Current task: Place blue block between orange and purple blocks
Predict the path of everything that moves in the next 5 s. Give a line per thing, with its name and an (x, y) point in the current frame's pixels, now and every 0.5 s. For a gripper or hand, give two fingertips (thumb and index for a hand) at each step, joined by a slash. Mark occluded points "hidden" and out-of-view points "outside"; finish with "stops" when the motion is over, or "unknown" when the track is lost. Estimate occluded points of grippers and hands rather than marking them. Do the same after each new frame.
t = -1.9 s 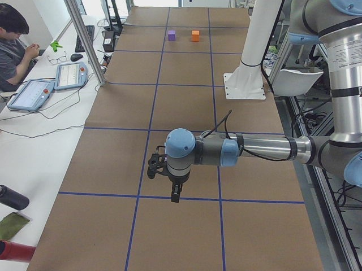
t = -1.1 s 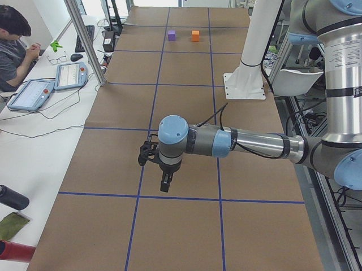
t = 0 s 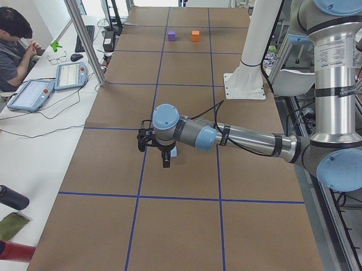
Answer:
light blue block: (170, 150) (170, 150) (170, 150) (170, 150) (170, 141) (170, 123) (170, 104) (171, 91) (174, 88) (177, 84) (178, 82)
human hand on the right: (32, 45)/(36, 43) (31, 45)/(36, 44) (31, 45)/(36, 44) (31, 45)/(36, 44) (31, 45)/(36, 44) (31, 45)/(35, 45) (31, 46)/(35, 45) (32, 46)/(36, 46) (33, 47)/(38, 47) (35, 48)/(40, 49) (35, 49)/(40, 50)
robot's left gripper: (166, 164)/(166, 146) (169, 157)/(168, 142) (170, 153)/(170, 140) (173, 154)/(175, 141) (171, 157)/(173, 145) (171, 148)/(172, 140) (168, 114)/(169, 107) (173, 89)/(174, 84) (177, 87)/(178, 82) (179, 87)/(180, 81) (170, 84)/(171, 75)

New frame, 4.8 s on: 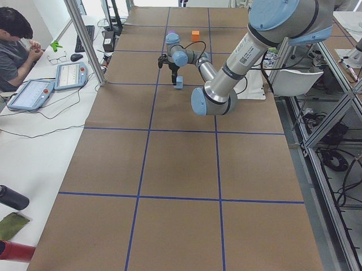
light blue block: (178, 82) (178, 82) (178, 82) (178, 82) (178, 82) (178, 82) (178, 82) (178, 82) (178, 81) (177, 72) (177, 47)
robot's left gripper: (175, 86)/(176, 77) (164, 87)/(167, 78) (153, 115)/(159, 104) (144, 160)/(154, 144) (153, 189)/(162, 170) (155, 192)/(164, 173) (155, 192)/(165, 173) (155, 192)/(164, 172) (155, 192)/(164, 172) (155, 192)/(164, 172) (159, 192)/(166, 172)
robot's right gripper: (184, 9)/(181, 5) (182, 12)/(180, 9) (180, 20)/(179, 17) (182, 33)/(181, 30) (185, 55)/(185, 48) (181, 72)/(181, 65) (177, 80)/(177, 73) (178, 84)/(178, 76) (178, 86)/(177, 81) (176, 74)/(176, 70) (174, 51)/(174, 47)

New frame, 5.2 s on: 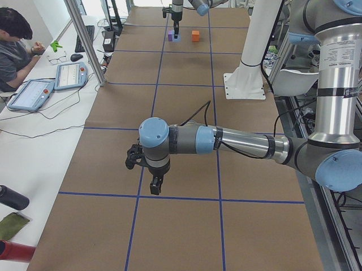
human hand on the left: (36, 44)/(41, 45) (32, 43)/(36, 44) (28, 42)/(32, 42) (27, 40)/(29, 38) (27, 38)/(29, 32) stops
robot's right gripper: (176, 41)/(175, 37) (180, 31)/(180, 28) (181, 33)/(182, 30) (181, 36)/(182, 33) (182, 39)/(183, 36) (183, 38)/(183, 34) (182, 27)/(181, 22) (183, 8)/(182, 4) (186, 5)/(185, 1) stops

